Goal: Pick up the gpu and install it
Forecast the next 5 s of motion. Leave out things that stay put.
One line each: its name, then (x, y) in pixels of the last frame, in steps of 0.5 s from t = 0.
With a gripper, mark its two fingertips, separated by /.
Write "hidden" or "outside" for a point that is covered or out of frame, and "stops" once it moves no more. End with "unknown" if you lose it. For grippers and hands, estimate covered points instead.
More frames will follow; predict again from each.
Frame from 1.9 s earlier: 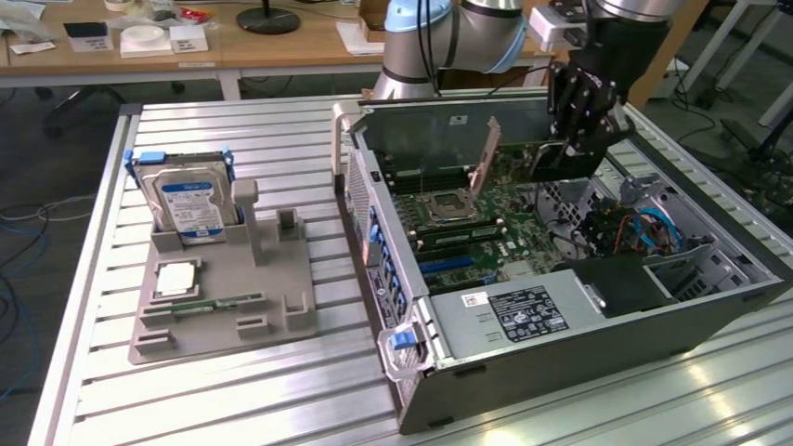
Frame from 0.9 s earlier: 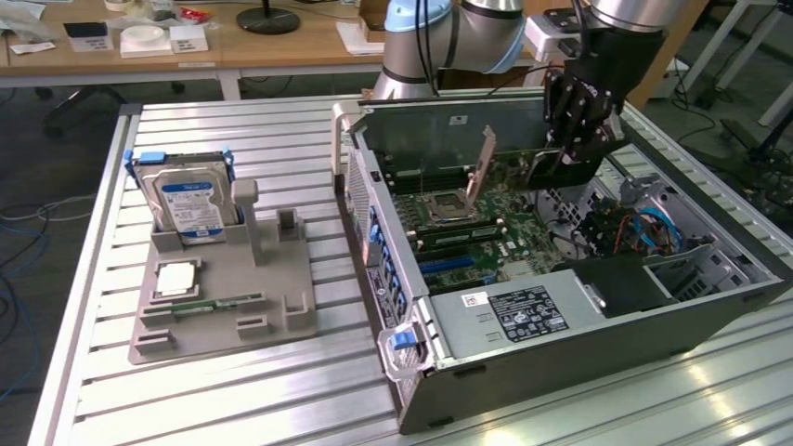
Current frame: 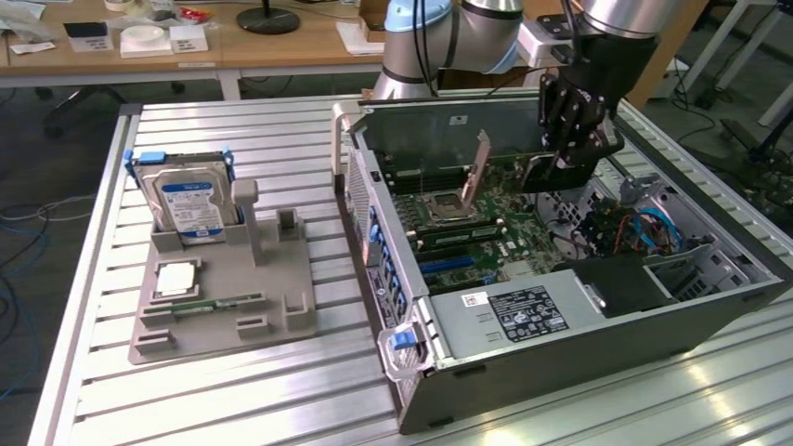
graphics card with metal bracket: (532, 172) (529, 175) (527, 178) (524, 182) (522, 185) (518, 189) (511, 193) (507, 196) (503, 199) (500, 203) (497, 205)
black robot gripper: (561, 166)/(558, 160) (559, 170)/(555, 164) (556, 174)/(553, 167) (554, 177)/(550, 171) (551, 181)/(547, 175) (546, 185)/(542, 179) (539, 190)/(535, 183) (535, 193)/(531, 186) (531, 196)/(528, 190) (528, 200)/(524, 194) (524, 203)/(521, 197)

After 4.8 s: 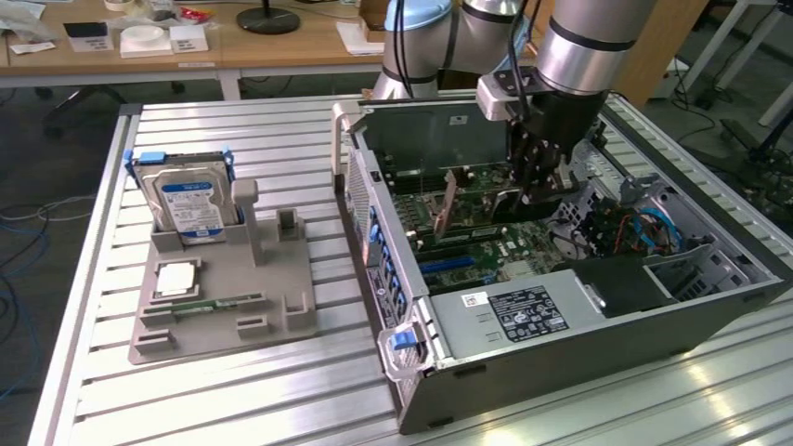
graphics card with metal bracket: (498, 204) (496, 207) (494, 209) (492, 212) (490, 215) (489, 216) (488, 217) (484, 220) (482, 222) stops
black robot gripper: (525, 202)/(522, 196) (523, 204)/(519, 198) (521, 206)/(517, 200) (518, 210)/(515, 204) (516, 212)/(512, 206) (515, 213)/(512, 207) (514, 215)/(510, 209) (510, 218)/(507, 212) (508, 220)/(504, 214) stops

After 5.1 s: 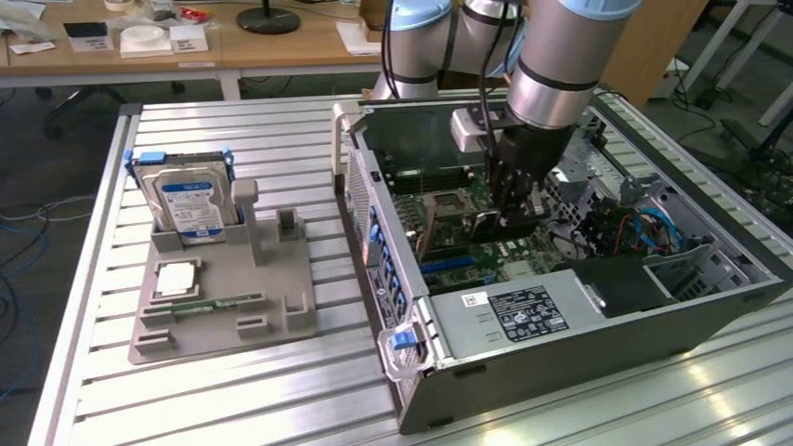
graphics card with metal bracket: (477, 225) (477, 226) (476, 226) (476, 227) (475, 227) (474, 228) (471, 229) (468, 231) stops
black robot gripper: (503, 224)/(499, 218) (503, 225)/(499, 218) (502, 225)/(499, 219) (502, 225)/(498, 219) (501, 226)/(497, 220) (500, 227)/(496, 220) (497, 228)/(493, 222) (493, 230)/(489, 224) stops

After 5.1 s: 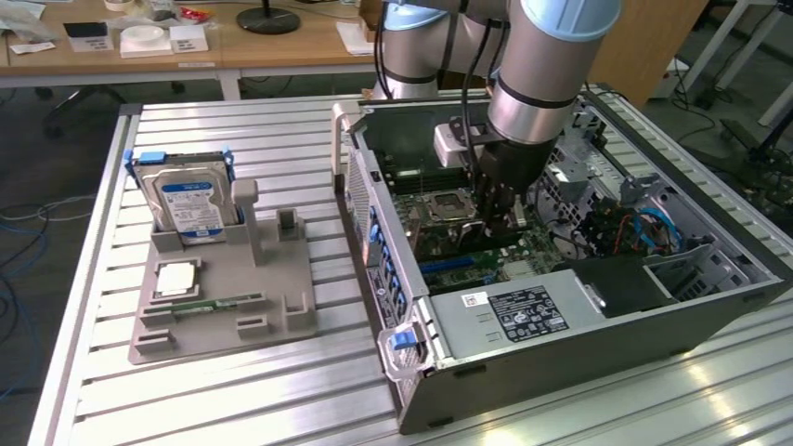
black robot gripper: (488, 234)/(484, 228) (487, 235)/(483, 229) (486, 236)/(482, 230) (485, 237)/(481, 231) (483, 238)/(480, 232) (482, 239)/(479, 233) (480, 240)/(476, 234) (478, 241)/(474, 234) stops

